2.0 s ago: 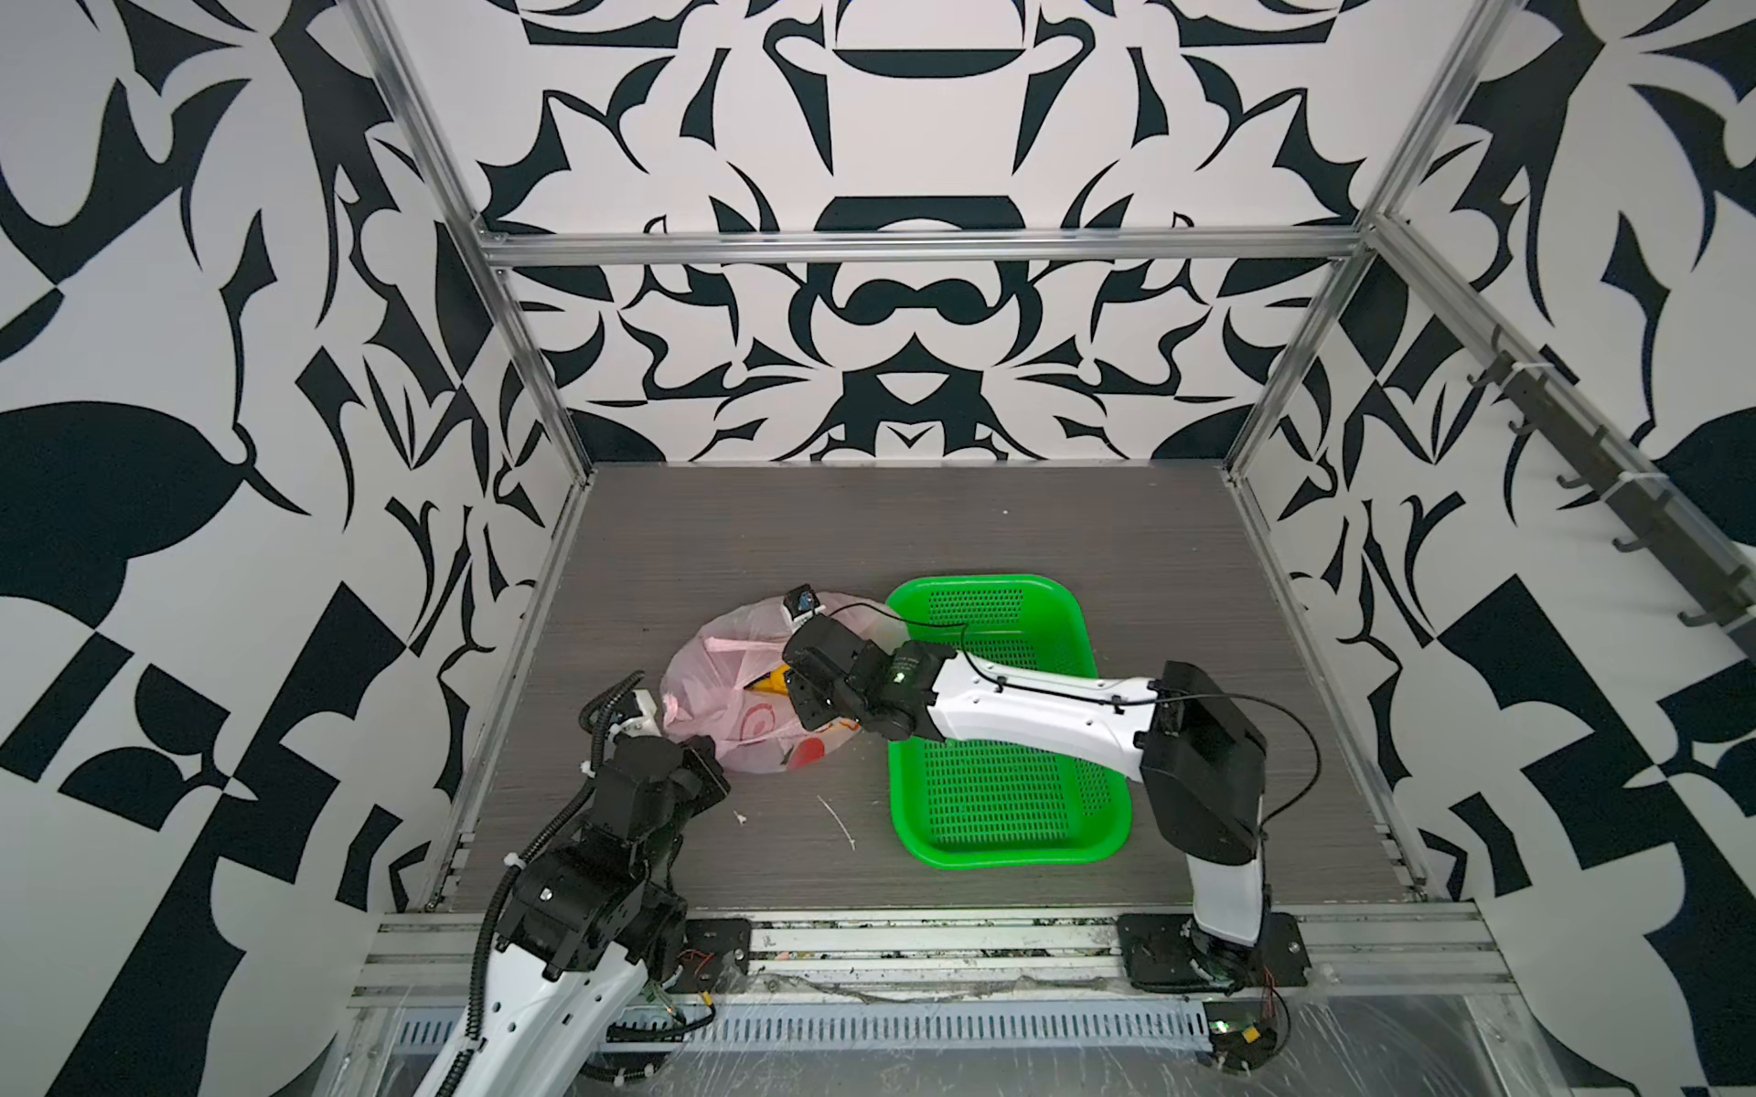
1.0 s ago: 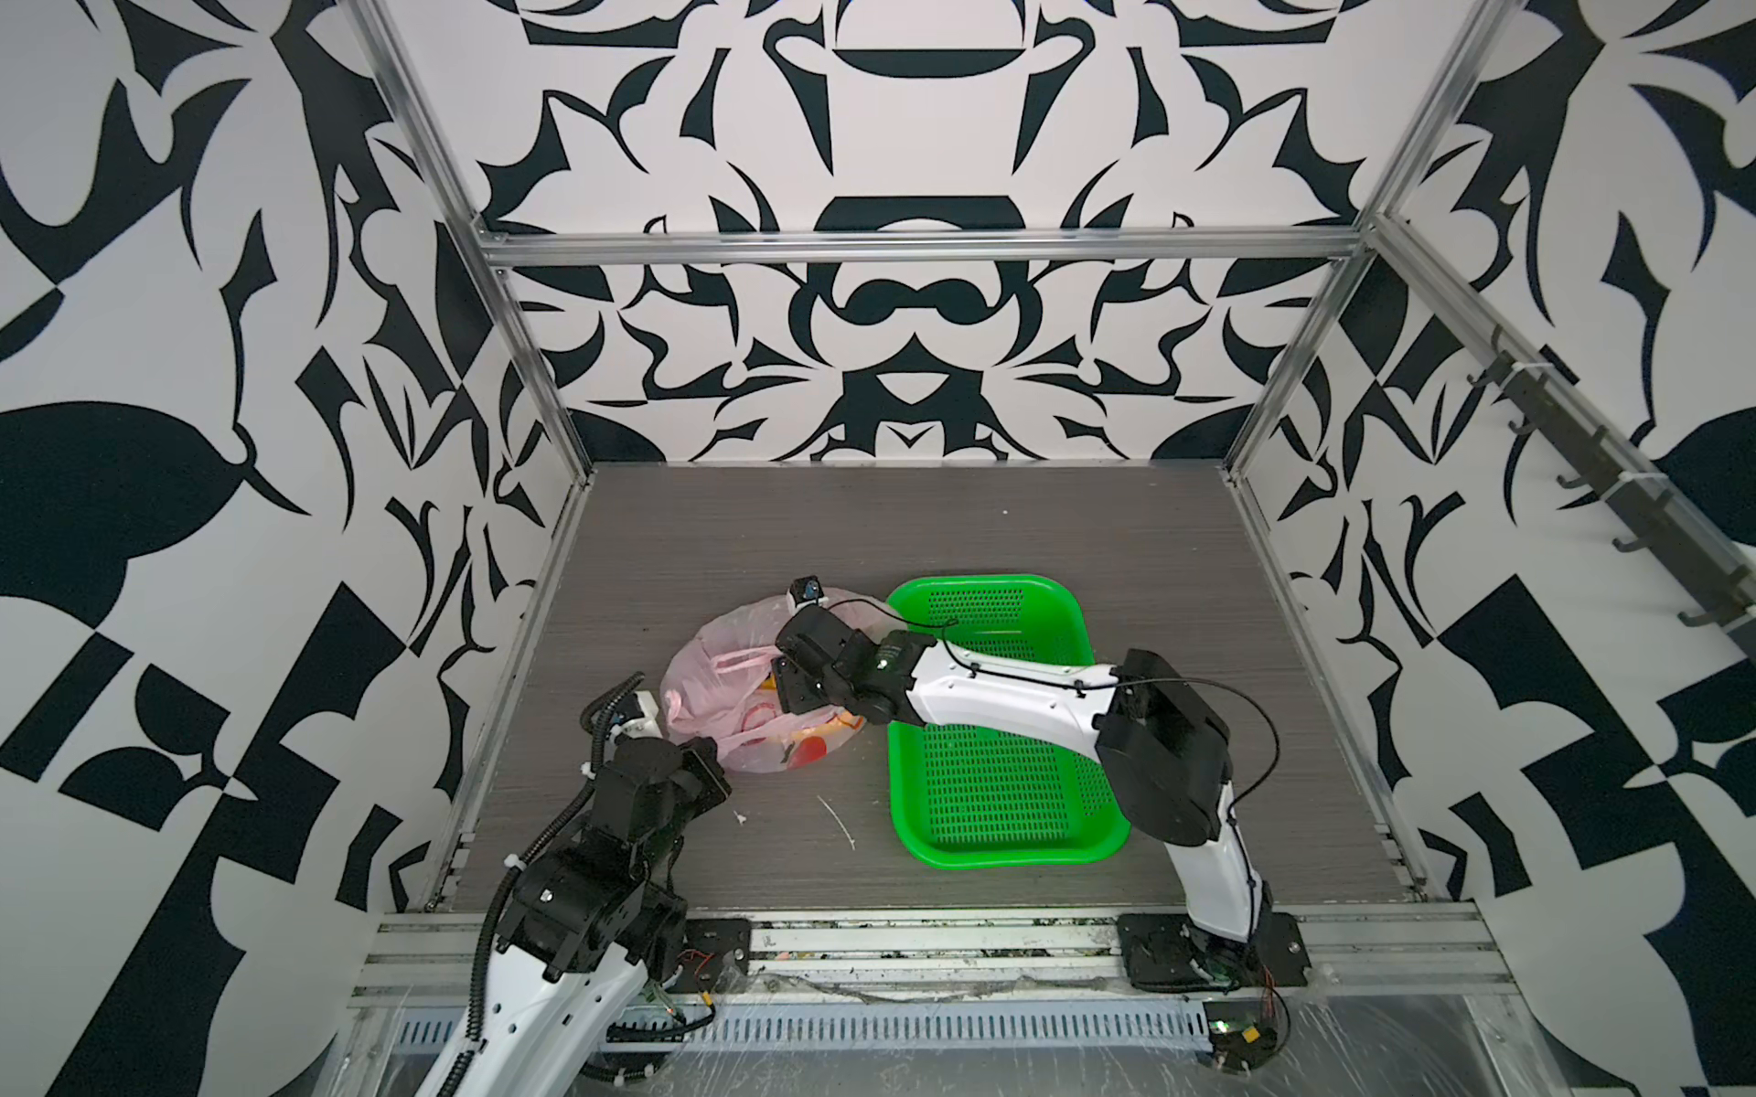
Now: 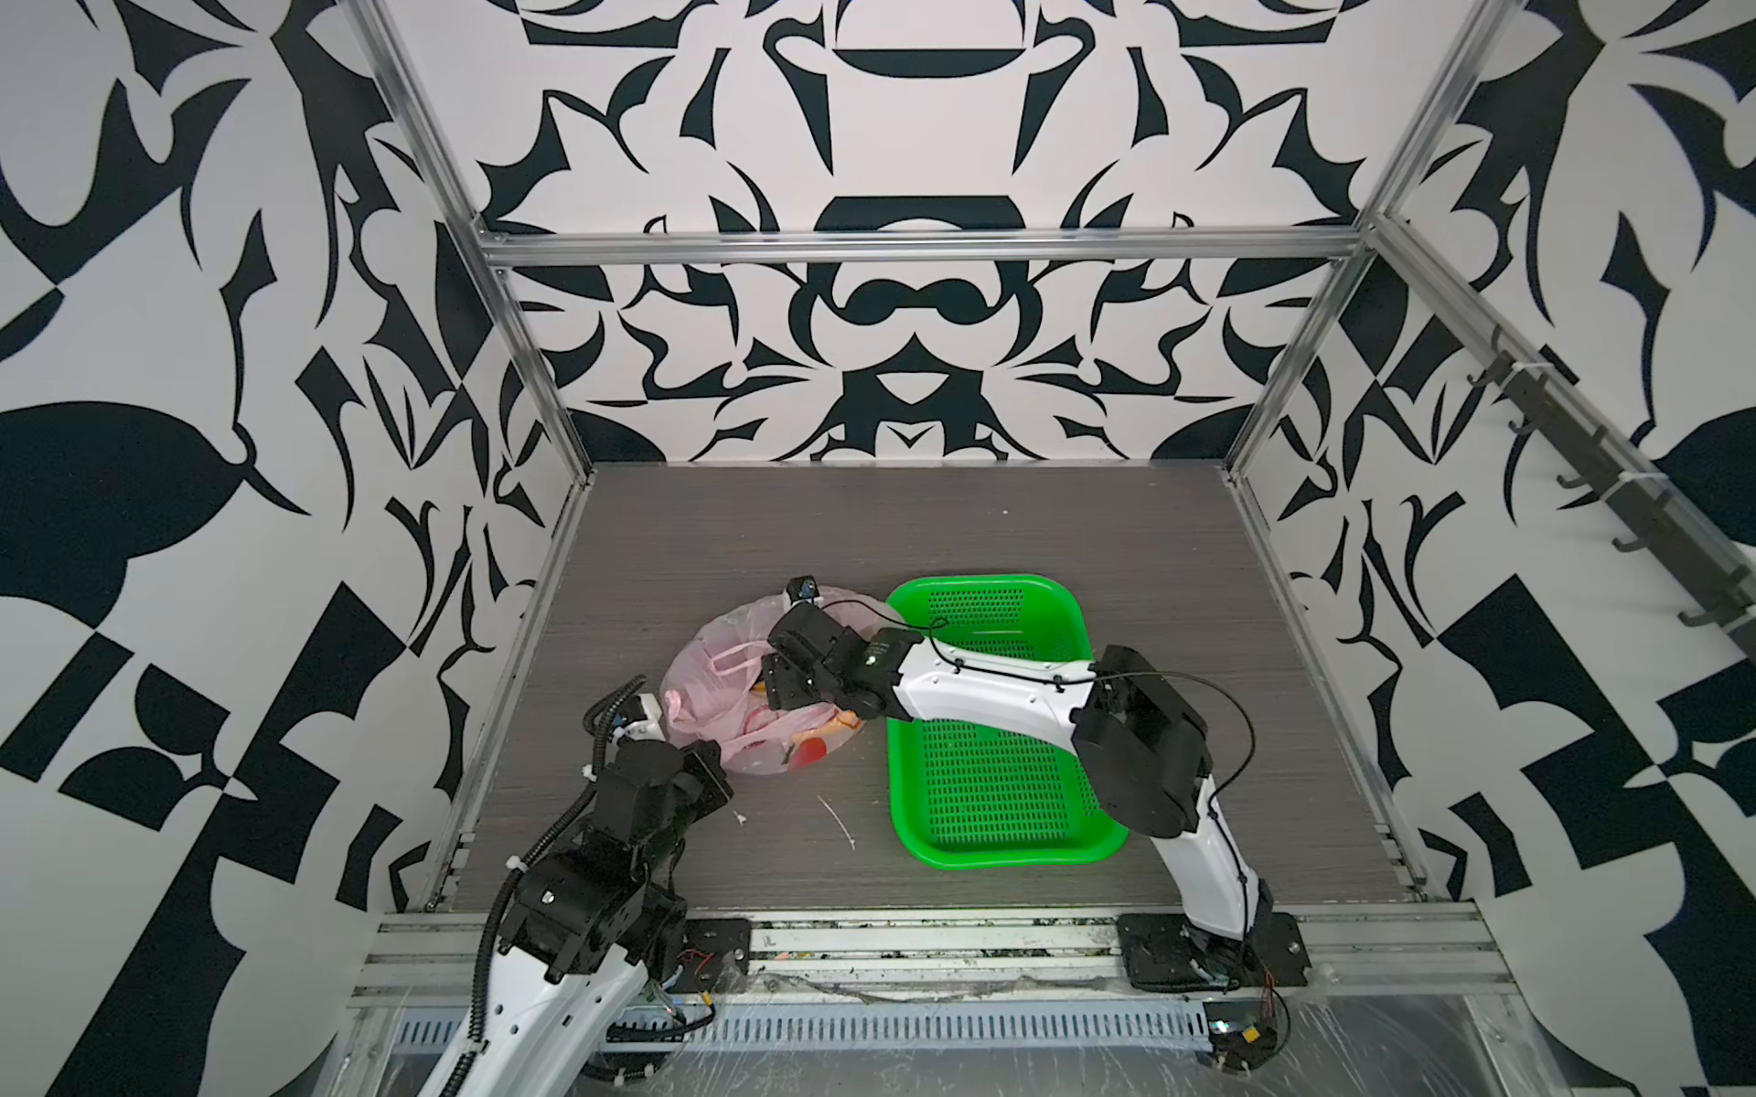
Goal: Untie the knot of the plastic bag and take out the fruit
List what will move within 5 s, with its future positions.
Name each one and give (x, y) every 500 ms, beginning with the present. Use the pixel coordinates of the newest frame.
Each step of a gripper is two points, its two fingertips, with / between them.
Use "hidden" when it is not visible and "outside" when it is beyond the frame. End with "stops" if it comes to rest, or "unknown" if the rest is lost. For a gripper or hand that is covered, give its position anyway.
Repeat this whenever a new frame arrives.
orange: (774, 686) (774, 686) (776, 683) (781, 676) (791, 670) (814, 668) (879, 650) (928, 630) (934, 639) stops
robot's left gripper: (715, 748)/(716, 747) (716, 748)/(716, 747) (717, 747)/(718, 746) (722, 736)/(723, 735) (726, 716)/(727, 716) (728, 702)/(729, 702) (725, 690)/(727, 690) (706, 698)/(707, 698) (697, 709)/(698, 709) stops
robot's right gripper: (770, 673)/(820, 661) (771, 669)/(814, 660) (774, 669)/(814, 661) (773, 660)/(813, 649) (775, 674)/(815, 659) (800, 678)/(839, 660) (871, 650)/(911, 636) (916, 631)/(957, 622) (927, 637)/(966, 631) (921, 648)/(958, 641) (918, 647)/(954, 641)

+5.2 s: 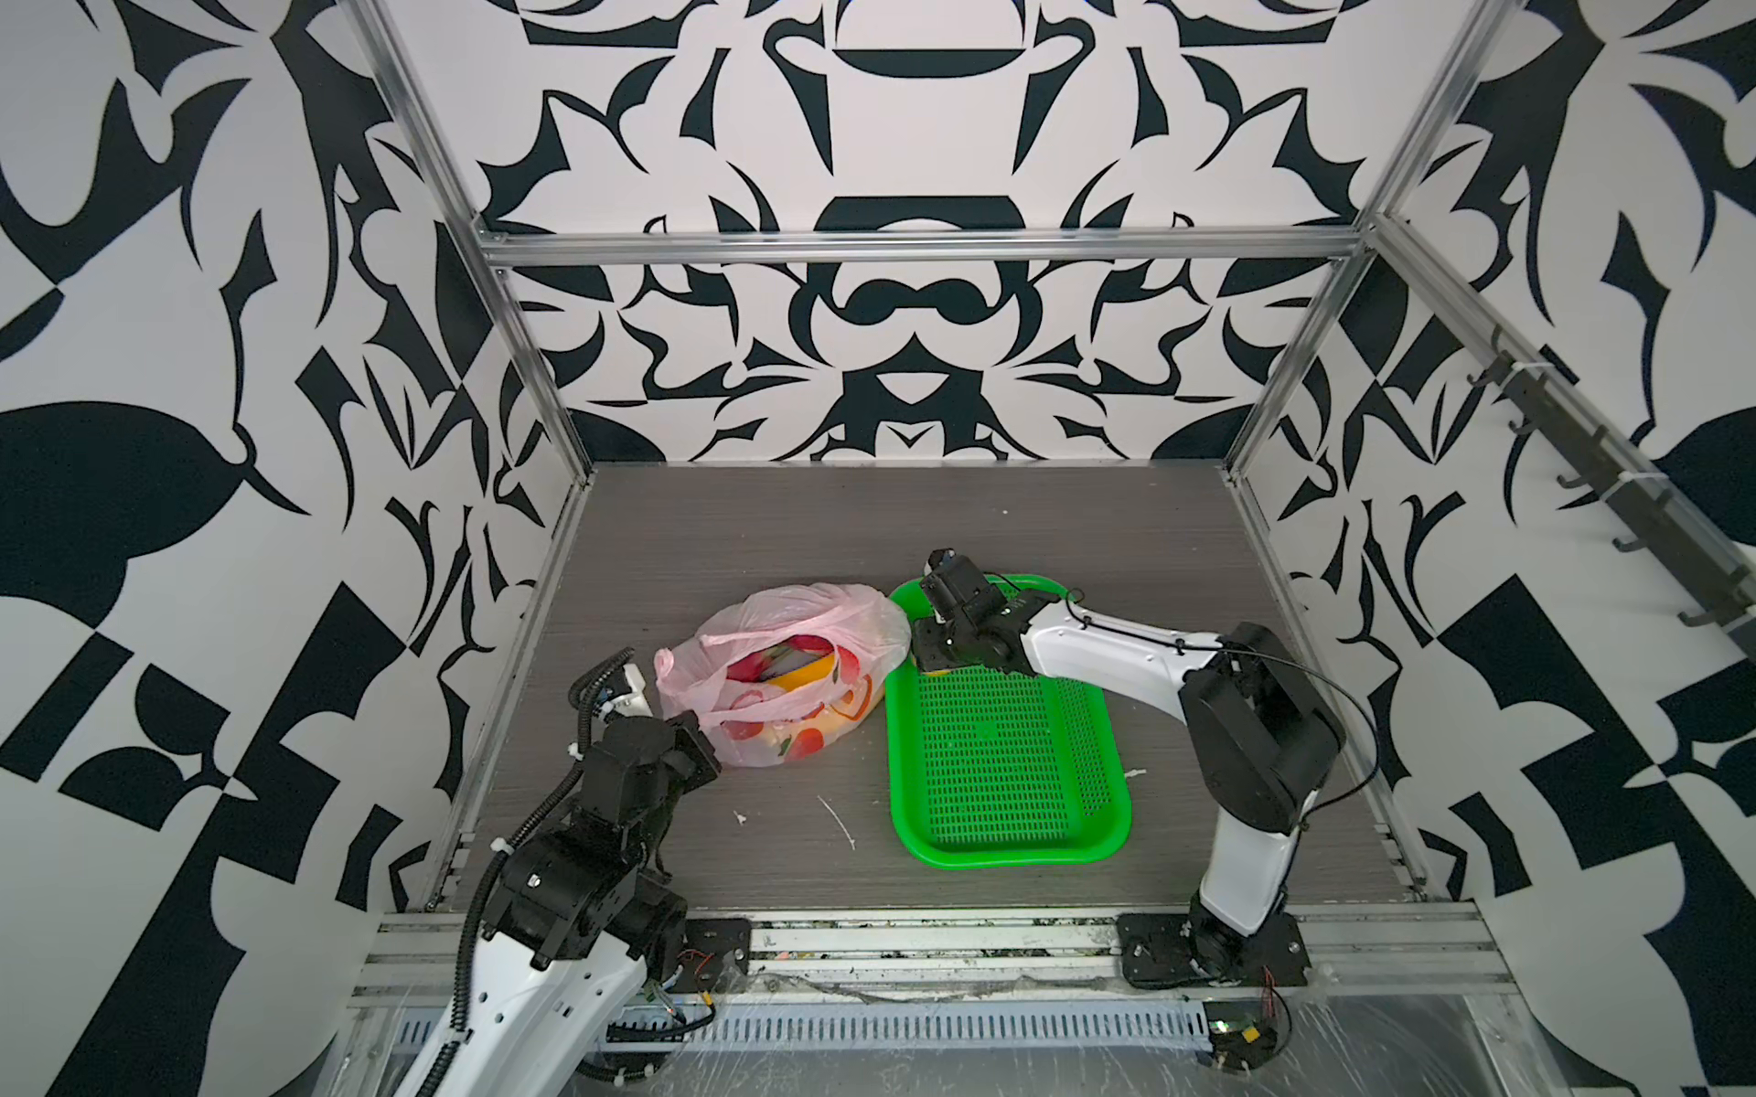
robot's right gripper: (917, 645)/(954, 640) (917, 642)/(953, 637) (913, 641)/(949, 636) (913, 641)/(950, 635) (910, 643)/(954, 636) (909, 642)/(959, 634) (918, 620)/(969, 613) (939, 634)/(986, 617) (894, 643)/(931, 612) (801, 677)/(822, 648) (772, 712)/(789, 686)

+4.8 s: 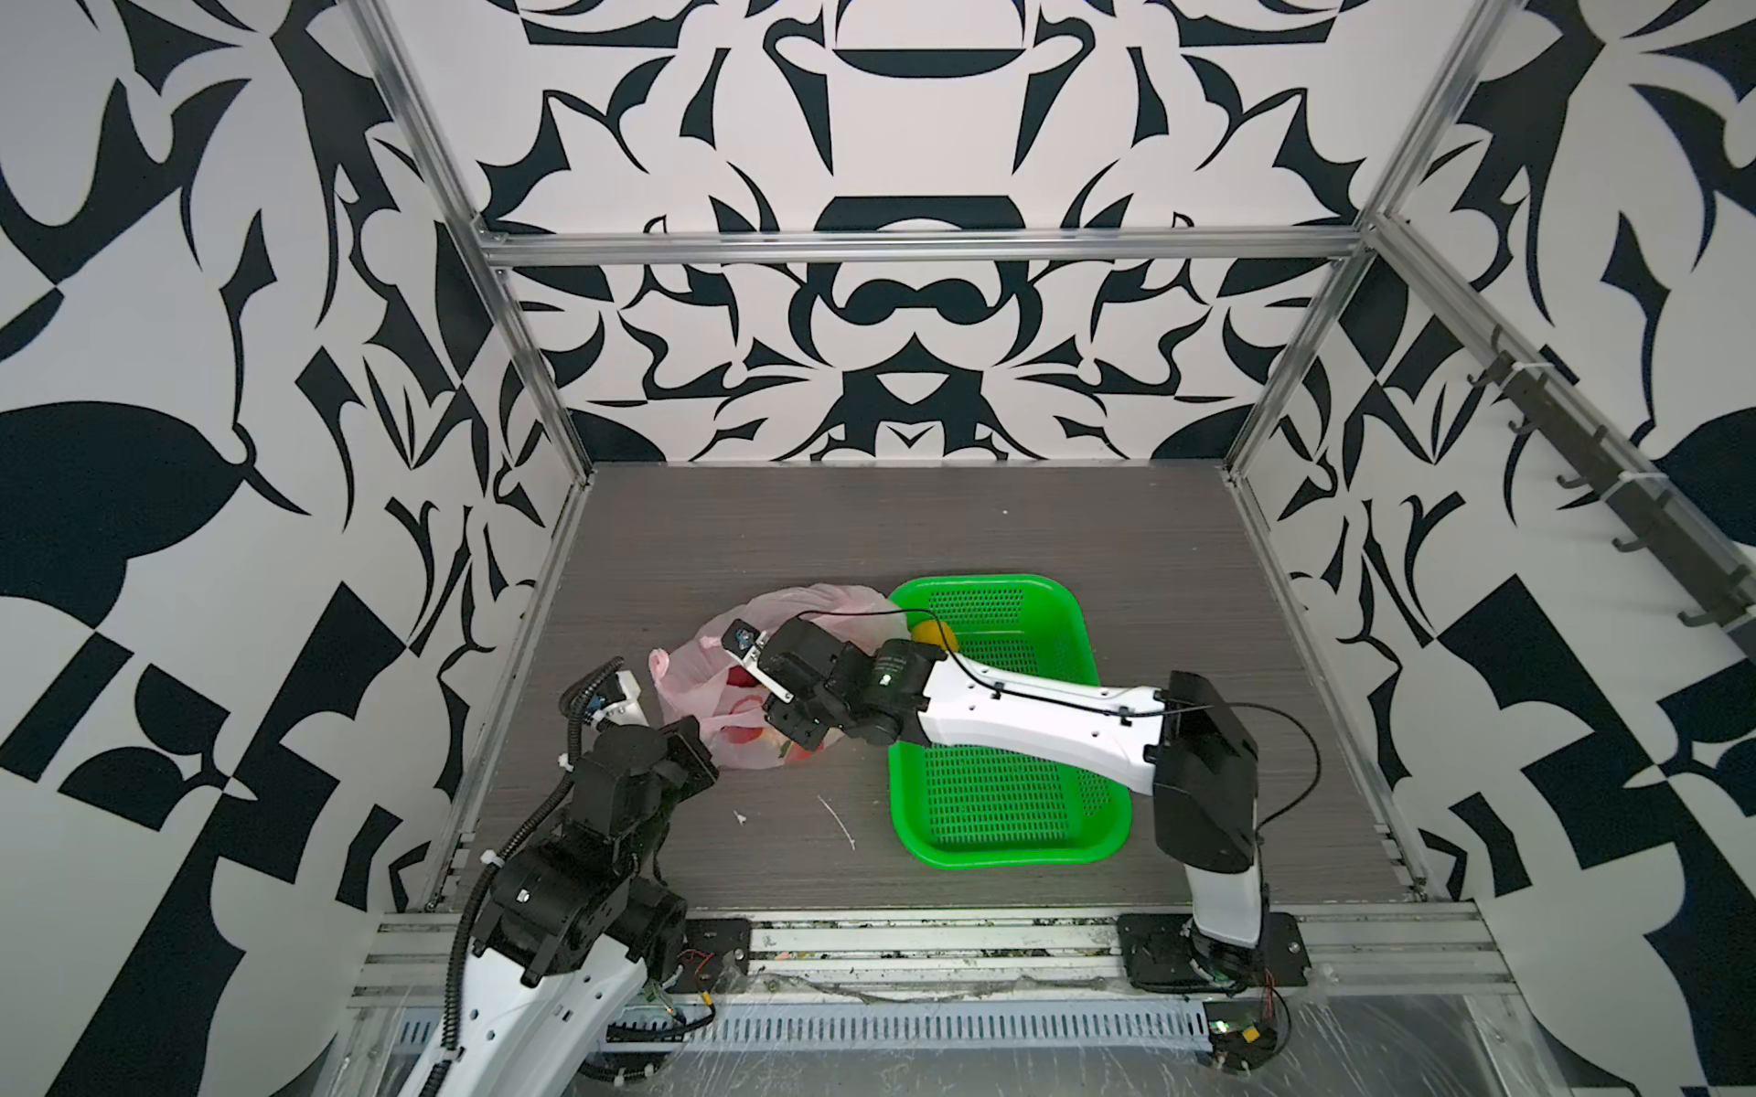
robot's right gripper: (775, 702)/(793, 675) (770, 730)/(786, 705) (769, 705)/(783, 685) (752, 673)/(766, 654) (754, 632)/(774, 606) (770, 642)/(796, 605) (762, 644)/(784, 603) (755, 640)/(775, 599) (754, 628)/(768, 598) (773, 627)/(780, 613) (779, 637)/(783, 627)

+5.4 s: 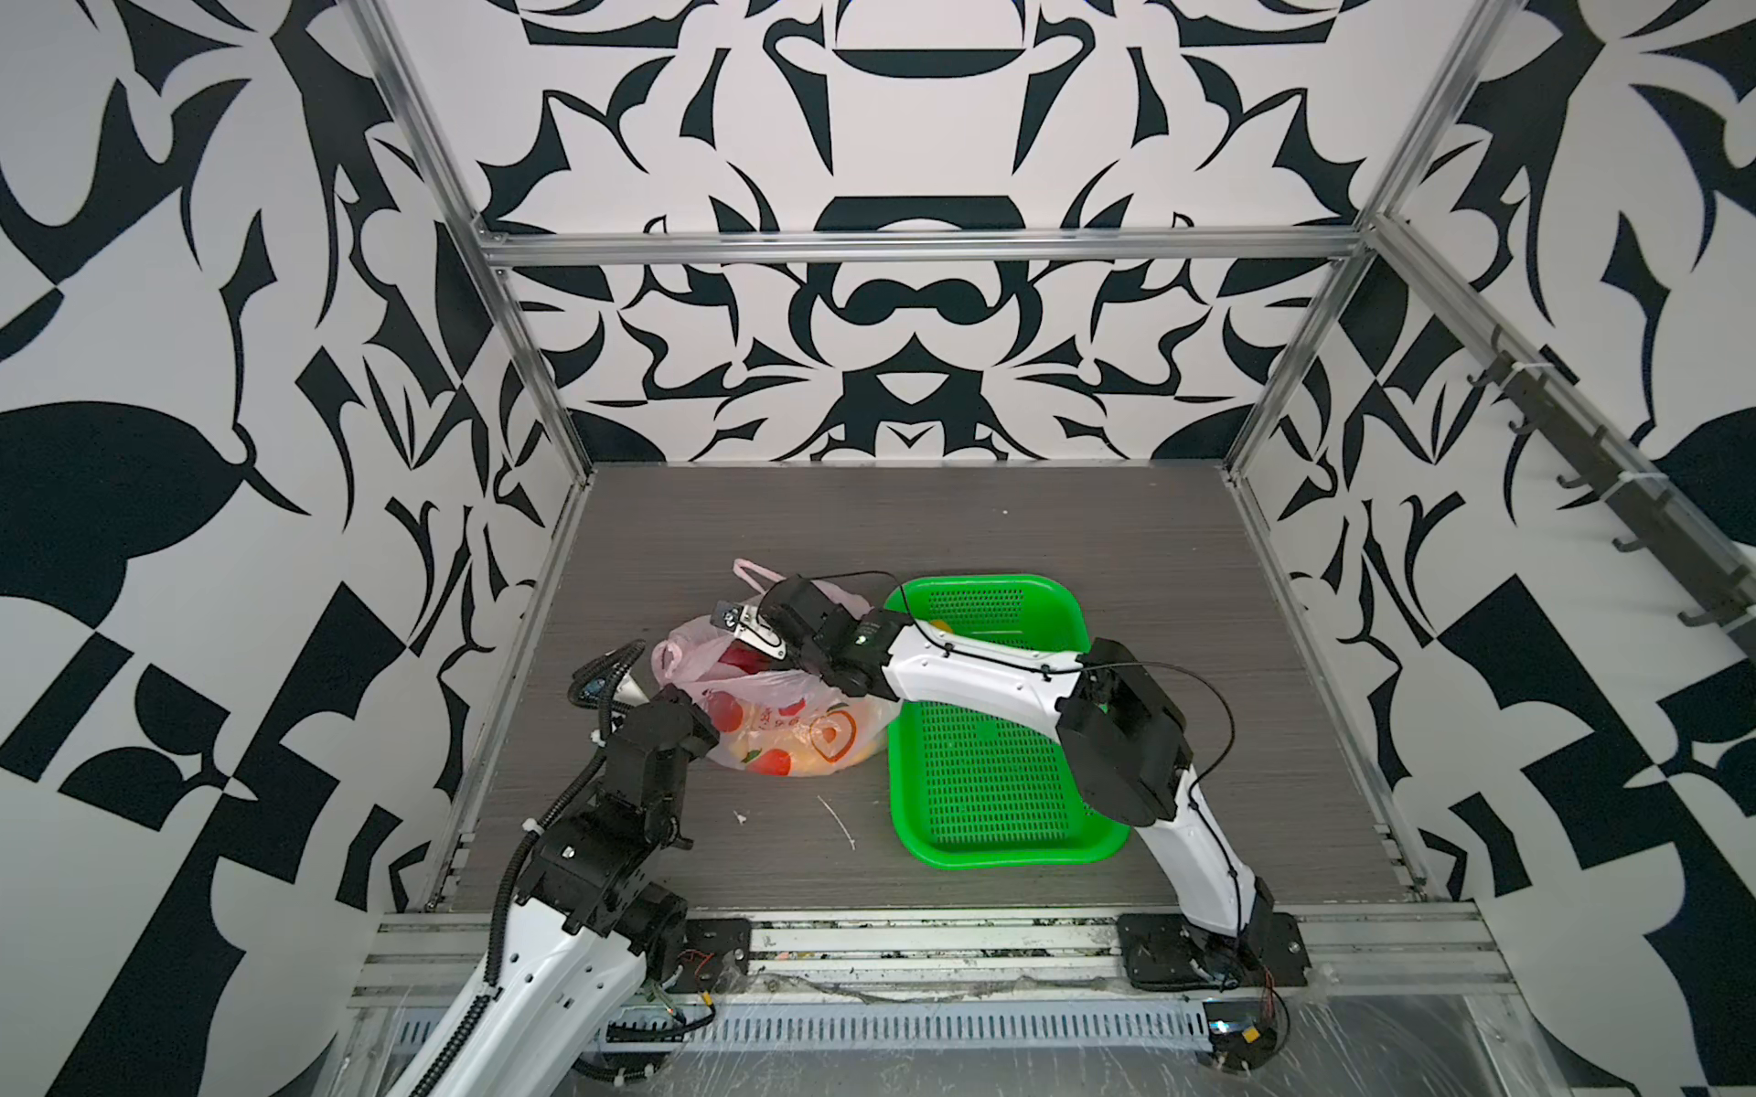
red dragon fruit: (752, 647) (755, 643) (756, 637) (760, 627) (765, 612) (770, 596) (775, 579) (780, 561) (775, 553) (767, 551) (756, 545)
robot's left gripper: (671, 689)/(672, 689) (666, 682)/(667, 682) (668, 669)/(669, 668) (668, 655)/(669, 655) (663, 660)/(696, 642) (676, 638)/(732, 624) (692, 615)/(761, 614) (740, 610)/(812, 617) (755, 584)/(827, 593) (770, 575)/(814, 581) (753, 586)/(801, 592)
robot's right gripper: (779, 634)/(782, 627) (777, 634)/(780, 627) (763, 630)/(765, 623) (754, 619)/(757, 612) (743, 602)/(746, 595) (736, 555)/(740, 549) (754, 514)/(758, 510) (749, 521)/(754, 517) (741, 528)/(745, 524) (733, 525)/(738, 522) (715, 535)/(747, 511)

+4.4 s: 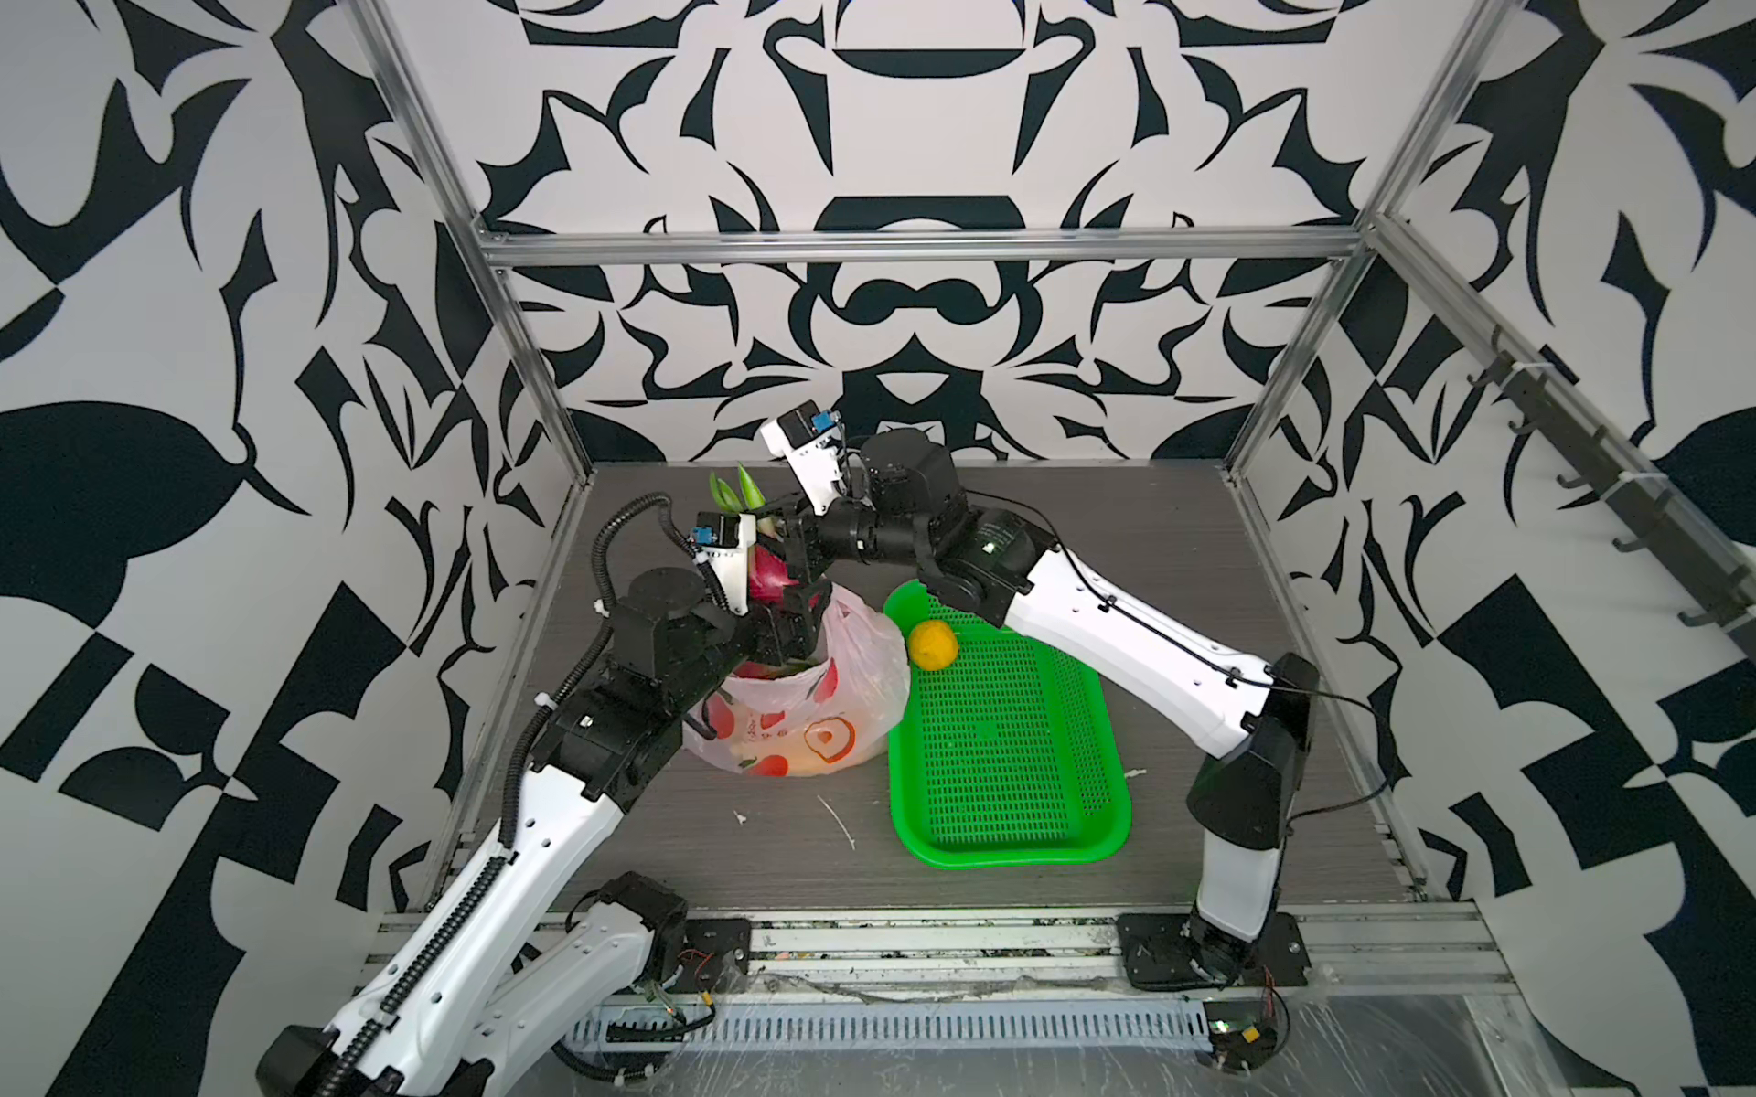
red dragon fruit: (768, 551) (760, 551) (742, 522) (755, 503) (882, 528) (968, 577) (997, 612) (1006, 637) (1016, 643) (1024, 654) (1027, 661)
robot's left gripper: (763, 575)/(826, 583) (757, 583)/(804, 589) (744, 585)/(795, 593) (770, 512)/(822, 517) (891, 547)/(939, 538) (967, 597)/(1018, 591) (985, 631)/(1034, 623) (989, 661)/(1038, 653) (998, 665)/(1046, 656) (1009, 679)/(1057, 671) (1012, 686)/(1061, 679)
robot's right gripper: (735, 525)/(739, 522) (718, 533)/(741, 516) (772, 524)/(819, 489) (911, 523)/(970, 498) (1024, 589)/(1090, 574) (1102, 607)/(1173, 605) (1126, 613)/(1199, 616) (1135, 619)/(1209, 623) stops

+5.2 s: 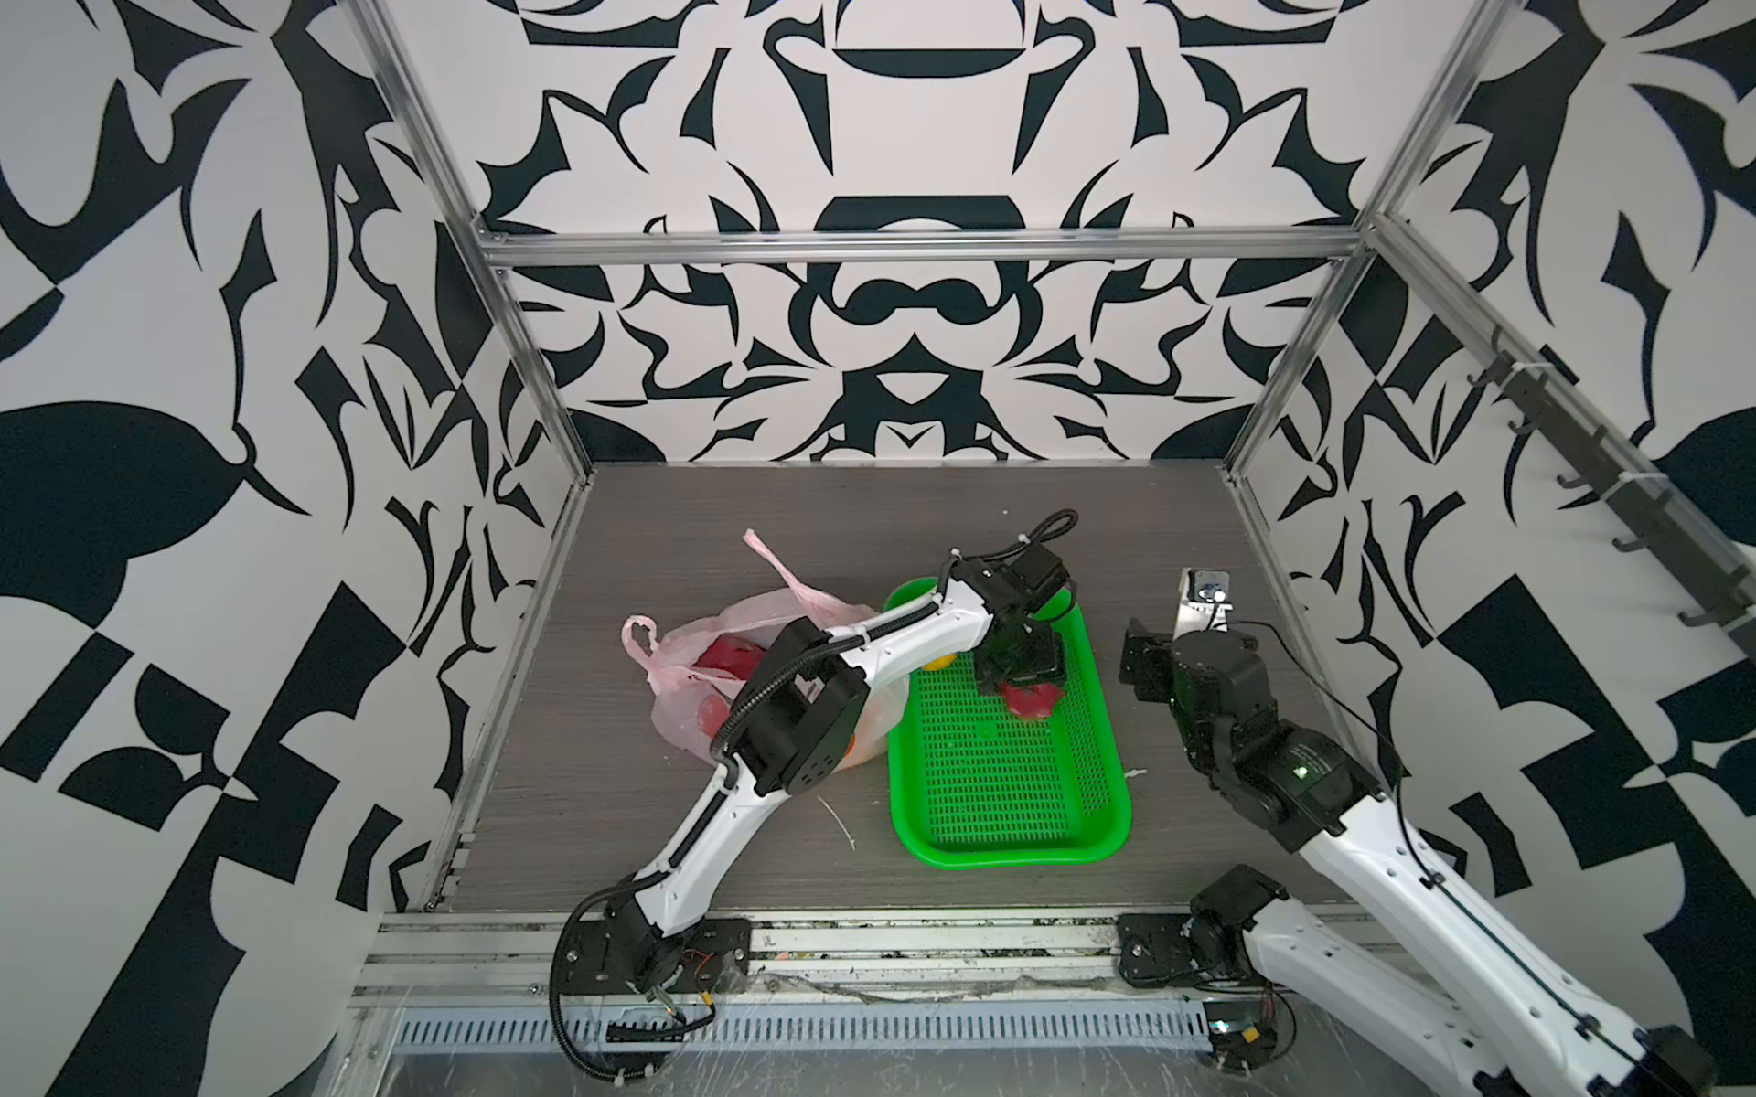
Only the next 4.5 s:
robot's left gripper: (1013, 690)/(1061, 682) (1005, 695)/(1065, 686) (1001, 694)/(1066, 684) (999, 691)/(1066, 681) (997, 684)/(1066, 674) (989, 672)/(1060, 663) (963, 632)/(1040, 629) (780, 616)/(852, 597) (698, 665)/(764, 640) (690, 678)/(753, 649)
robot's right gripper: (1134, 623)/(1207, 629) (1134, 623)/(1207, 628) (1133, 623)/(1206, 628) (1130, 624)/(1203, 628) (1129, 624)/(1201, 628) (1124, 624)/(1196, 628) (1113, 625)/(1180, 627) (1073, 616)/(1120, 612) (990, 620)/(1027, 606) (925, 643)/(959, 618)

